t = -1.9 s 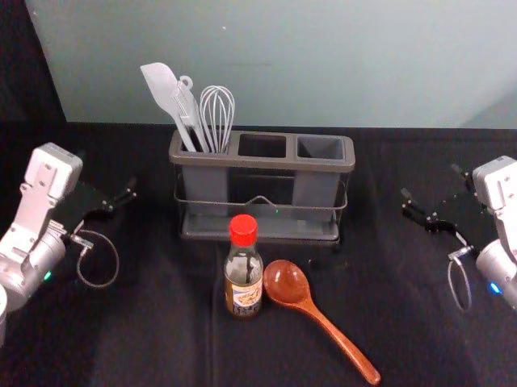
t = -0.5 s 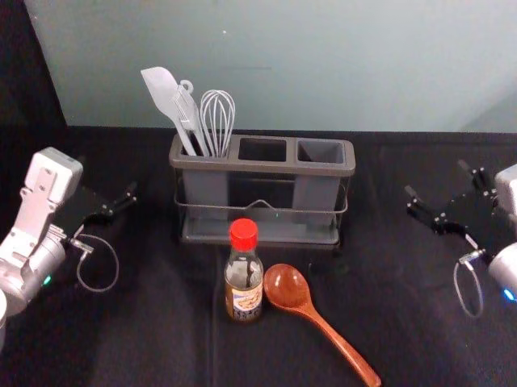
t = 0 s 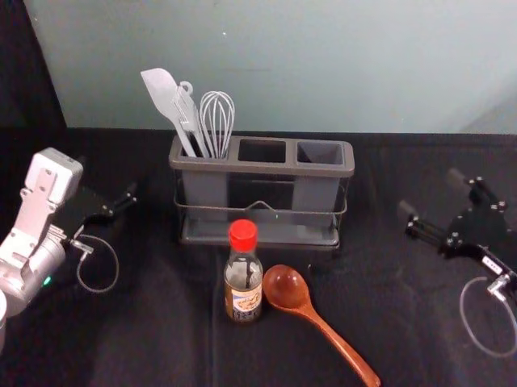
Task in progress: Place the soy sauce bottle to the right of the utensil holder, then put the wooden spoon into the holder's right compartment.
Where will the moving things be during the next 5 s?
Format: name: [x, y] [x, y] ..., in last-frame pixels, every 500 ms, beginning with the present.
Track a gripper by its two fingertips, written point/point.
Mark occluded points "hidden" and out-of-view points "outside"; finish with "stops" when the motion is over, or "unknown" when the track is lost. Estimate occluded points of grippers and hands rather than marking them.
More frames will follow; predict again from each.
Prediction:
soy sauce bottle with red cap: [243, 271] [243, 271] [243, 271] [243, 271] [243, 271] [243, 271] [243, 271] [243, 271] [244, 269] [273, 254] [347, 219]
robot's right gripper: [402, 206]/[449, 175] [323, 245]/[358, 205] [276, 272]/[306, 226] [242, 275]/[272, 226] [230, 266]/[261, 216] [222, 261]/[253, 212] [216, 258]/[248, 210] [219, 253]/[244, 214] [227, 242]/[239, 224] [234, 224]/[246, 203] [293, 160]/[308, 139]

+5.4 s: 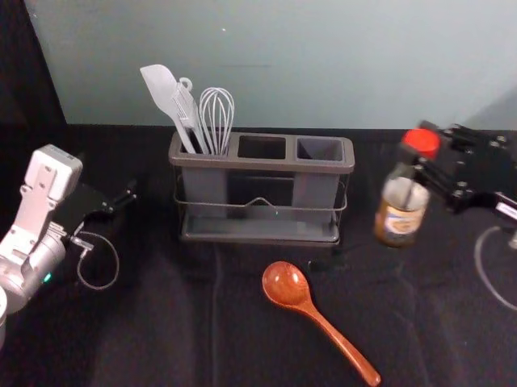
soy sauce bottle with red cap: [406, 192] [413, 183] [386, 173] [374, 176] [371, 183] [372, 187] stops
robot's right gripper: [397, 153]/[414, 135] [418, 149]/[434, 135] [387, 132]/[402, 120] [369, 139]/[383, 127] [367, 146]/[381, 134] [369, 153]/[383, 141] [370, 154]/[384, 143] [364, 158]/[389, 138] [359, 163]/[396, 134] [362, 156]/[400, 126] [375, 136]/[417, 99]

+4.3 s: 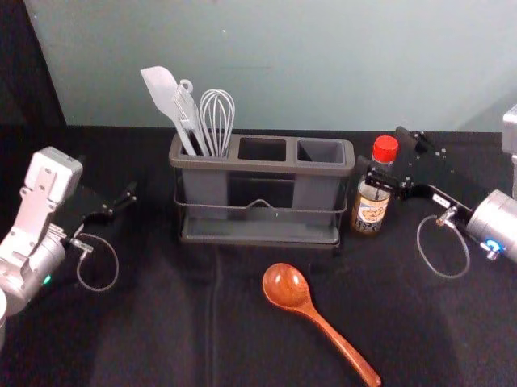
robot's right gripper: [359, 163]/[396, 134] [372, 141]/[413, 109] [331, 163]/[370, 118] [269, 249]/[300, 208] [266, 285]/[299, 248] [265, 294]/[298, 259] [263, 296]/[296, 263] [261, 296]/[294, 262] [260, 296]/[293, 261] [259, 300]/[292, 266] [257, 300]/[290, 265]

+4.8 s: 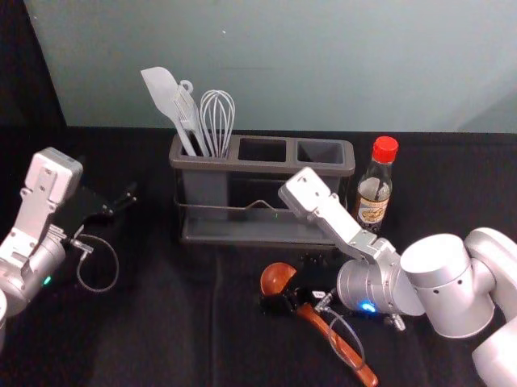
wooden spoon: [309, 314] [308, 305] [306, 296] [303, 276] [309, 212] [324, 111] [311, 63] [307, 62] [311, 88] [318, 111] [324, 132]
robot's right gripper: [258, 301]/[290, 266] [257, 300]/[290, 265] [260, 297]/[287, 268] [254, 262]/[282, 228] [259, 197]/[293, 159] [277, 87]/[321, 49] [268, 5]/outside [259, 19]/outside [271, 47]/[312, 18] [287, 75]/[327, 46] [299, 110]/[337, 83]

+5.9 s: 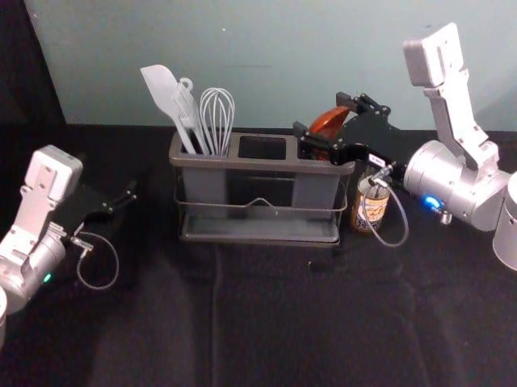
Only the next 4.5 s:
wooden spoon: [323, 152] [331, 155] [337, 153] stops
robot's right gripper: [297, 132]/[337, 103] [295, 131]/[339, 99] [328, 102]/[380, 67] [378, 132]/[439, 102] [412, 178]/[476, 159] [400, 218]/[457, 203] [395, 232]/[450, 218] stops

